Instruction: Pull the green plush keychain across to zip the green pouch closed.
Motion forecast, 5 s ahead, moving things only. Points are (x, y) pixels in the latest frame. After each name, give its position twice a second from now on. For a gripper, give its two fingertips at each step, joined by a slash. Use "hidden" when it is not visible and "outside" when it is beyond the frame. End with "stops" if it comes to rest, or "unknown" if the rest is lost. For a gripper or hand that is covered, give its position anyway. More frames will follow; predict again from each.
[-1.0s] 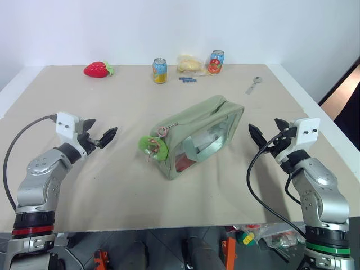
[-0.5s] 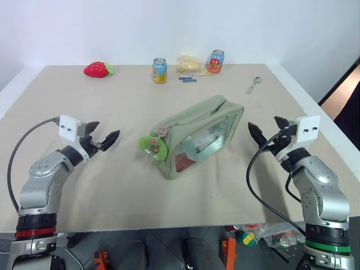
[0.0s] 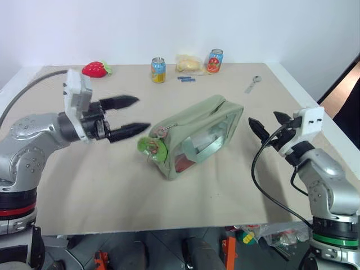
green pouch with clear window: (196, 136) (196, 136) (196, 136) (194, 136) (191, 141) (184, 138) stops
green plush keychain: (153, 147) (152, 147) (151, 144) (147, 140) (139, 138) (135, 136) (136, 137) (145, 126) (167, 107) (182, 109) (178, 111)
left gripper: (139, 100)/(151, 124) (155, 116)/(163, 142) (161, 123)/(169, 148) (157, 114)/(168, 139) (154, 109)/(165, 132) (118, 125)/(133, 141) (128, 130)/(139, 140) (140, 120)/(142, 124) (160, 100)/(162, 104) (172, 103)/(176, 114) (157, 112)/(165, 133)
right gripper: (273, 112)/(249, 118) (246, 98)/(233, 116) (229, 98)/(225, 116) (233, 114)/(230, 120) (230, 133)/(227, 140) (223, 127)/(219, 132) stops

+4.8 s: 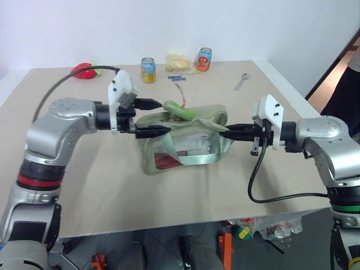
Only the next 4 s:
green pouch with clear window: (183, 139) (183, 139) (186, 140) (192, 141) (195, 140) (195, 136) (195, 132) (194, 134) (193, 136)
green plush keychain: (179, 110) (176, 113) (174, 112) (175, 113) (183, 109) (200, 97) (218, 85) hidden hidden
left gripper: (163, 105)/(171, 129) (149, 123)/(156, 138) (147, 131)/(151, 137) (151, 133)/(153, 135) (151, 131)/(154, 134) (151, 125)/(153, 127) (151, 119)/(153, 121) (151, 120)/(154, 123) (151, 122)/(154, 124)
right gripper: (223, 127)/(219, 133) (222, 127)/(218, 133) (222, 122)/(219, 137) (192, 105)/(190, 133) (182, 95)/(179, 120) (202, 90)/(199, 106) (222, 85)/(218, 92) (235, 121)/(232, 126) (238, 145)/(236, 148)

